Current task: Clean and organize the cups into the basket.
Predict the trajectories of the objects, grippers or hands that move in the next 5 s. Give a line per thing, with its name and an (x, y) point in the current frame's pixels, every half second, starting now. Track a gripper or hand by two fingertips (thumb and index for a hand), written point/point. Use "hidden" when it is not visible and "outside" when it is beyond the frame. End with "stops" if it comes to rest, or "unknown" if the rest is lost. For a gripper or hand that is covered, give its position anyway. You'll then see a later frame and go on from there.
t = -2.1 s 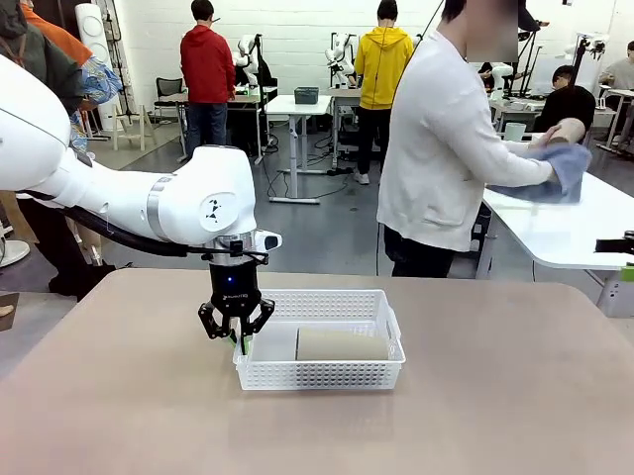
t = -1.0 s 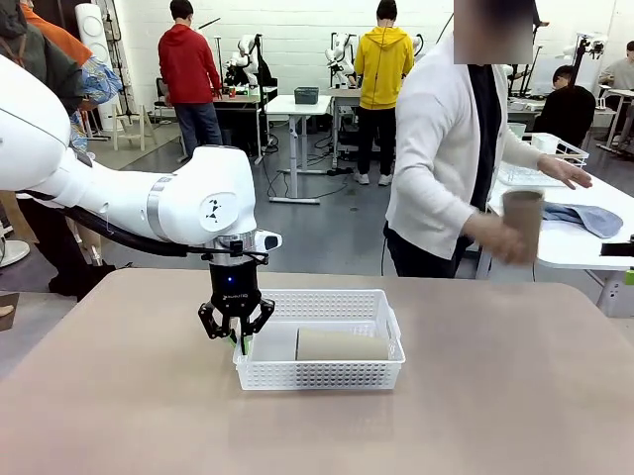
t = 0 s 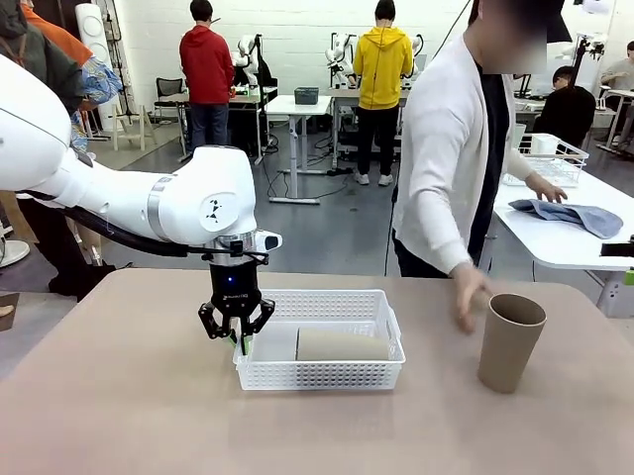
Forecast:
brown cup: (511, 342) (511, 342) (511, 342) (511, 342) (511, 342) (511, 343) (507, 345) (505, 348) (506, 350) (521, 312) (539, 264)
mint green cup: (513, 139) (513, 139) (513, 139) (513, 139) (514, 139) (522, 129) (545, 120) (549, 136) (555, 149) stops
blue cloth: (569, 216) (561, 205) (552, 193) (547, 179) (562, 167) (564, 151) (557, 137) (542, 153) (543, 165) stops
hand on the left: (541, 201)/(560, 202) (546, 180)/(559, 178) (543, 162)/(551, 158) (518, 147)/(525, 152) outside outside (529, 119)/(540, 115) outside (546, 140)/(561, 133) (542, 140)/(557, 133) (538, 140)/(553, 133)
hand on the right: (492, 299)/(471, 330) (534, 239)/(534, 255) (562, 187)/(581, 192) (551, 167)/(572, 176) (566, 152)/(587, 159) (565, 136)/(584, 141) (545, 128)/(553, 136) (543, 138)/(561, 143) (548, 146)/(567, 156) stops
robot's right gripper: (602, 251)/(624, 275) (601, 259)/(625, 284) (596, 329)/(627, 358) (573, 338)/(597, 366) (528, 346)/(550, 375) (512, 348)/(537, 378) (495, 351)/(522, 382) (480, 356)/(508, 388) (479, 370)/(488, 380) (485, 329)/(500, 353) (523, 243)/(533, 261)

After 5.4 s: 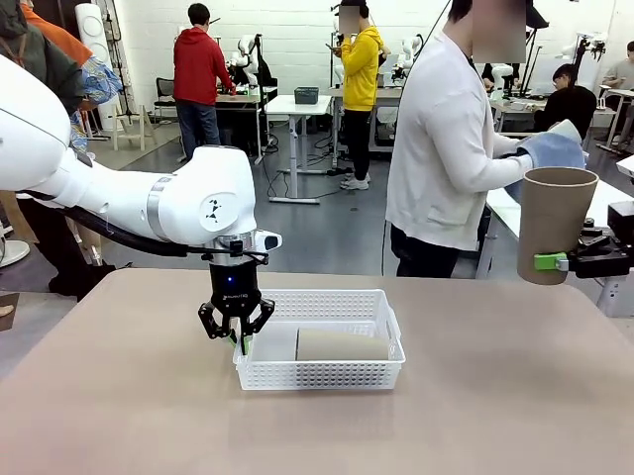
brown cup: (554, 226) (495, 232) (398, 242) (372, 269) (351, 280) (337, 302) (334, 316) (332, 325) stops
blue cloth: (547, 163) hidden hidden (550, 166) (545, 168) hidden hidden hidden hidden (529, 166) (540, 157)
hand on the right: (549, 142)/(569, 149) outside outside outside outside outside outside outside outside (538, 143)/(550, 149) (548, 141)/(559, 145)
robot's right gripper: (523, 243)/(533, 261) (511, 241)/(520, 261) (406, 258)/(408, 279) (385, 284)/(386, 307) (366, 289)/(368, 312) (343, 315)/(345, 336) (349, 313)/(351, 338) (349, 308)/(352, 333) (402, 206)/(412, 226) (559, 231)/(585, 251) (591, 256)/(620, 278)

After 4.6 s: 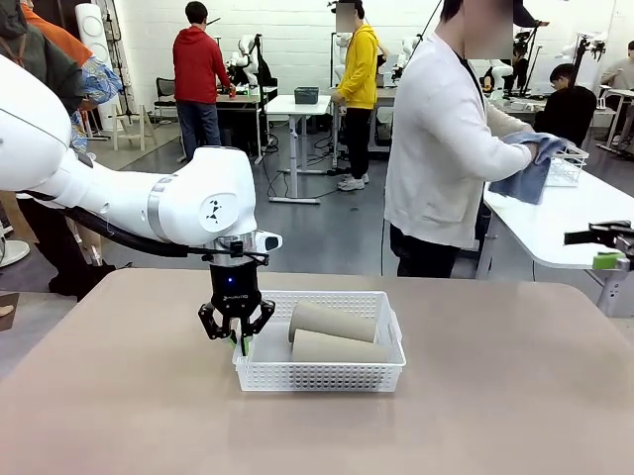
mint green cup: hidden hidden hidden hidden (553, 183) (535, 255) (517, 326) (513, 340) stops
blue cloth: (529, 166) (542, 155) (555, 153) (565, 192) (571, 215) (571, 215) (571, 215) (568, 203) (565, 187) (562, 172) (588, 160)
hand on the left: (531, 134)/(541, 138) outside outside outside (549, 156)/(561, 164) (551, 177)/(567, 182) (552, 198)/(572, 199) (553, 179)/(568, 183) (554, 150)/(560, 158) (555, 122)/(553, 133) (566, 100)/(566, 109)
hand on the right: (538, 143)/(550, 149) (550, 140)/(561, 143) (560, 141)/(569, 142) (560, 156)/(568, 162) (550, 188)/(553, 202) (524, 246)/(516, 273) (499, 304)/(480, 345) (528, 267)/(514, 301) (569, 206)/(567, 228) (611, 144)/(619, 154) (623, 119)/(630, 127)
robot's right gripper: (566, 241)/(593, 262) (598, 258)/(627, 281) (597, 259)/(626, 281) (597, 259)/(626, 281) (597, 259)/(626, 281) (597, 259)/(626, 281) (597, 259)/(626, 281) (595, 265)/(622, 287) (584, 317)/(607, 344) (557, 330)/(582, 359) (533, 341)/(559, 370)

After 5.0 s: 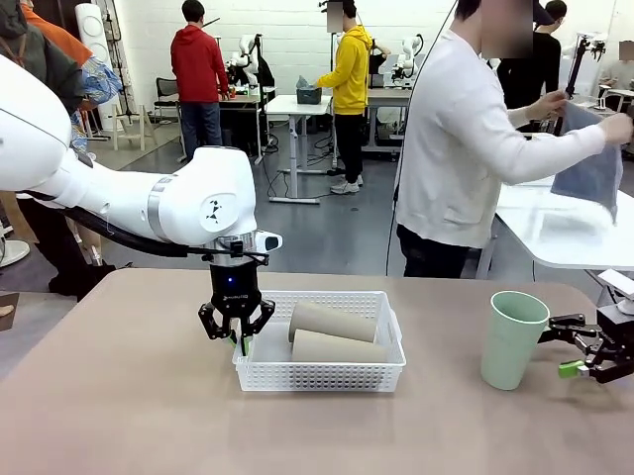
mint green cup: (513, 340) (513, 340) (509, 342) (506, 343) (503, 344) (508, 314) (526, 195) (526, 186) (464, 190) (385, 198) (357, 268)
blue cloth: (588, 160) (563, 170) (558, 190) (553, 210) (560, 207) (565, 215) (575, 218) (576, 219) (575, 220) (573, 220) (564, 217)
hand on the left: (566, 100)/(566, 109) (589, 118)/(586, 127) outside outside (521, 168)/(526, 163) outside outside outside outside (548, 218)/(558, 213) outside
hand on the right: (623, 119)/(630, 127) outside outside (527, 224)/(533, 234) (565, 195)/(569, 206) (603, 237)/(620, 237) outside outside outside (602, 228)/(610, 231) (591, 213)/(603, 220)
robot's right gripper: (533, 341)/(559, 370) (518, 345)/(544, 374) (499, 347)/(526, 376) (478, 354)/(506, 384) (478, 366)/(486, 375) (478, 336)/(495, 357) (501, 219)/(506, 231) (502, 210)/(505, 220) (499, 207)/(503, 219) (400, 225)/(407, 244) (374, 292)/(381, 312)

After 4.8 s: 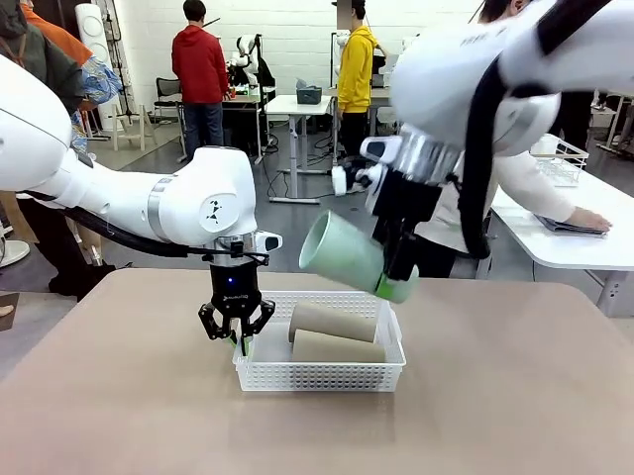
mint green cup: (358, 257) (357, 285) (357, 292) (350, 302) (349, 313) stops
blue cloth: (569, 219) (557, 215) stops
hand on the left: outside (539, 195)/(558, 193) (519, 196)/(533, 193) stops
hand on the right: (597, 219)/(612, 226) (580, 205)/(590, 212) (568, 237)/(584, 248) stops
robot's right gripper: (373, 275)/(381, 295) (374, 299)/(382, 318) (372, 302)/(379, 321) (365, 312)/(372, 331) (365, 312)/(373, 334) (358, 282)/(364, 305) (421, 173)/(429, 198) (533, 229)/(549, 257) (567, 285)/(578, 310) (574, 287)/(587, 312) (573, 287)/(585, 313)

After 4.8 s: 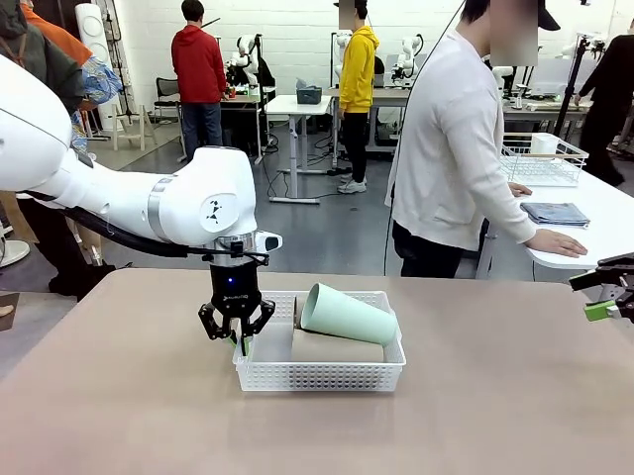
white perforated basket: (320, 341) (320, 341) (320, 341) (320, 341) (320, 341) (320, 341) (320, 341) (320, 341) (282, 340) (217, 336) (158, 330)
beige cup: (339, 352) (339, 352) (339, 352) (339, 352) (339, 352) (339, 352) (339, 352) (339, 352) (299, 352) (230, 349) (171, 343)
mint green cup: (348, 316) (348, 316) (348, 316) (348, 316) (348, 316) (348, 316) (348, 316) (348, 316) (314, 316) (254, 315) (199, 309)
robot's left gripper: (244, 353)/(241, 354) (244, 353)/(241, 354) (244, 353)/(241, 354) (244, 353)/(241, 354) (244, 353)/(241, 353) (244, 353)/(241, 354) (244, 353)/(241, 354) (244, 353)/(241, 354) (229, 349)/(226, 349) (141, 333)/(137, 332) (82, 328)/(79, 328)
robot's right gripper: (573, 287)/(585, 312) (573, 287)/(585, 313) (573, 287)/(585, 313) (573, 287)/(585, 313) (618, 314)/outside outside outside stops

